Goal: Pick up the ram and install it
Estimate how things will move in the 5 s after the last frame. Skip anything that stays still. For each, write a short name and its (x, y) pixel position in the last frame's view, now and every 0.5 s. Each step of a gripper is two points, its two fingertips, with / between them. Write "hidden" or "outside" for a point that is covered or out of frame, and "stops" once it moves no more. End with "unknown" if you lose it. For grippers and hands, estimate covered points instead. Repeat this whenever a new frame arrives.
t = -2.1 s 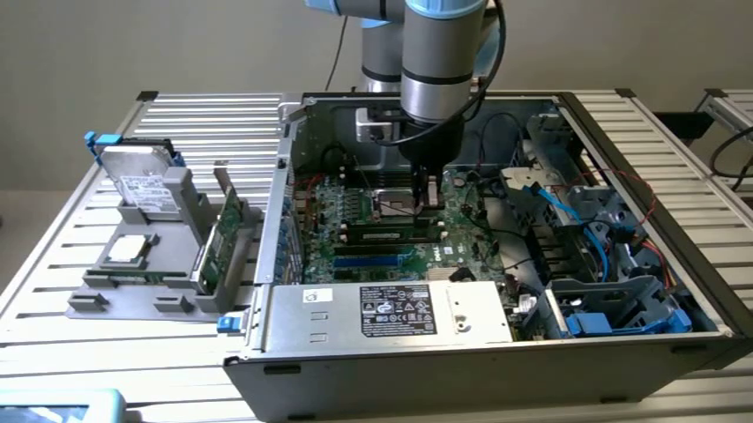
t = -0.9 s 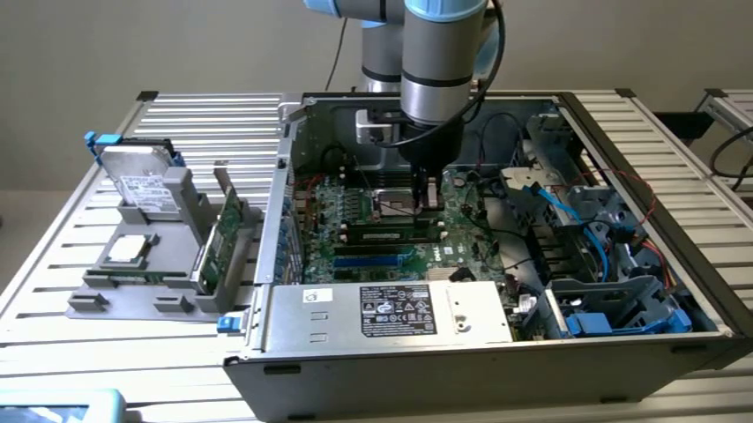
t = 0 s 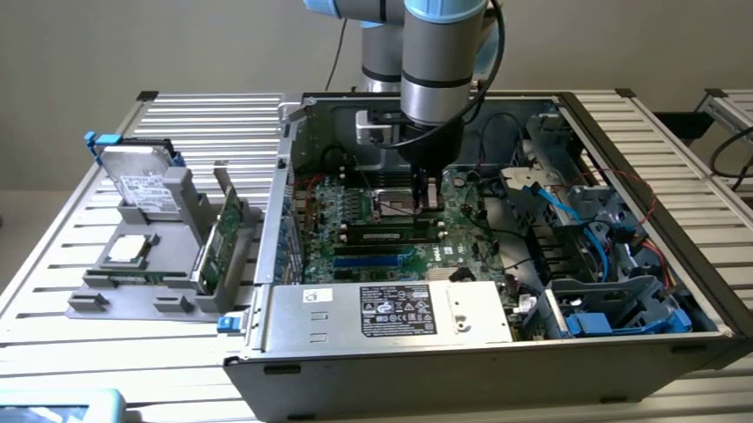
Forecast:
gripper: (420, 228)/(420, 228) (420, 228)/(420, 228) (417, 226)/(417, 226) (410, 226)/(410, 227) (398, 227)/(398, 227) (386, 227)/(386, 228) (380, 227)/(380, 228) (374, 227)/(374, 227) (369, 227)/(369, 227) stops

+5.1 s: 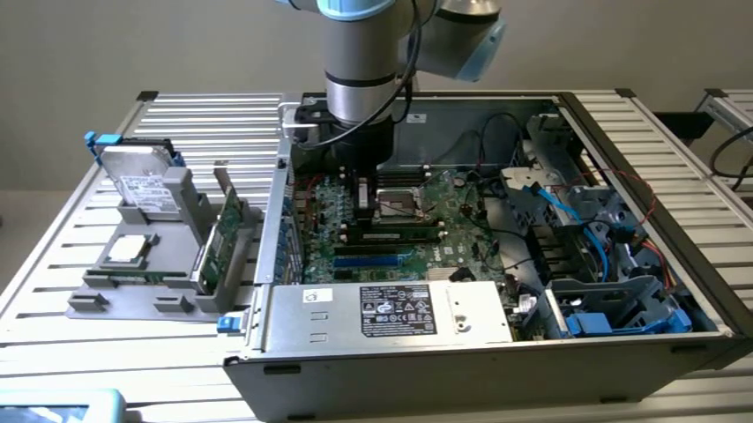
gripper: (364, 227)/(364, 227) (364, 229)/(364, 229) (364, 228)/(364, 228) (371, 223)/(371, 223) (382, 220)/(382, 220) (393, 218)/(393, 219) (400, 218)/(400, 218) stops

